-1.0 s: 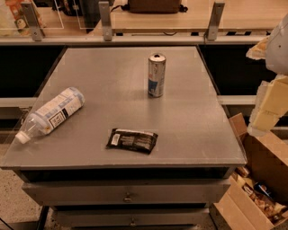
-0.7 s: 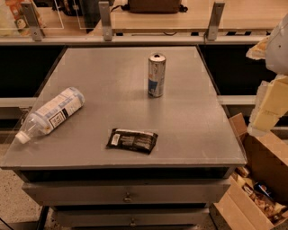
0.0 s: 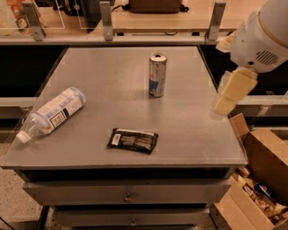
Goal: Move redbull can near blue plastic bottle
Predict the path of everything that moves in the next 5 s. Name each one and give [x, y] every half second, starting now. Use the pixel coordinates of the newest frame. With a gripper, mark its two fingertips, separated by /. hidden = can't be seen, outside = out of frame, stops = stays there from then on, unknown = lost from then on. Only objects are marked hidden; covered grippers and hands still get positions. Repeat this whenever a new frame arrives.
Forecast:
silver and blue Red Bull can: [157, 75] [157, 75] [157, 75] [157, 75] [157, 75] [156, 75] [153, 75] [151, 75] [142, 75] [140, 76] [129, 83]
robot gripper: [216, 116]/[217, 47] [189, 102]/[197, 45] [177, 94]/[189, 48] [167, 90]/[181, 52] [159, 90]/[174, 56] [147, 87]/[162, 56] [140, 83]/[151, 60] [137, 81]/[145, 63] [127, 77]/[134, 63] [125, 77]/[131, 64] [113, 82]/[117, 71]

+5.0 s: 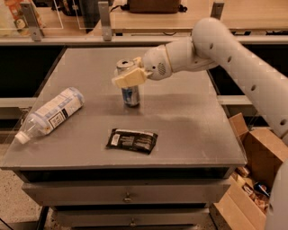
silver and blue Red Bull can: [129, 83] [115, 86] [115, 86] [105, 85] [96, 83] [95, 86] [97, 89] [98, 92] [94, 92] stops
robot gripper: [113, 82]/[117, 71] [100, 84]/[103, 74] [100, 84]/[103, 74] [90, 85]/[92, 73] [81, 84]/[81, 71] [80, 87]/[81, 74] [83, 91]/[83, 78] [83, 94]/[84, 81] [81, 99]/[81, 81] [84, 105]/[81, 68] [97, 100]/[91, 60]

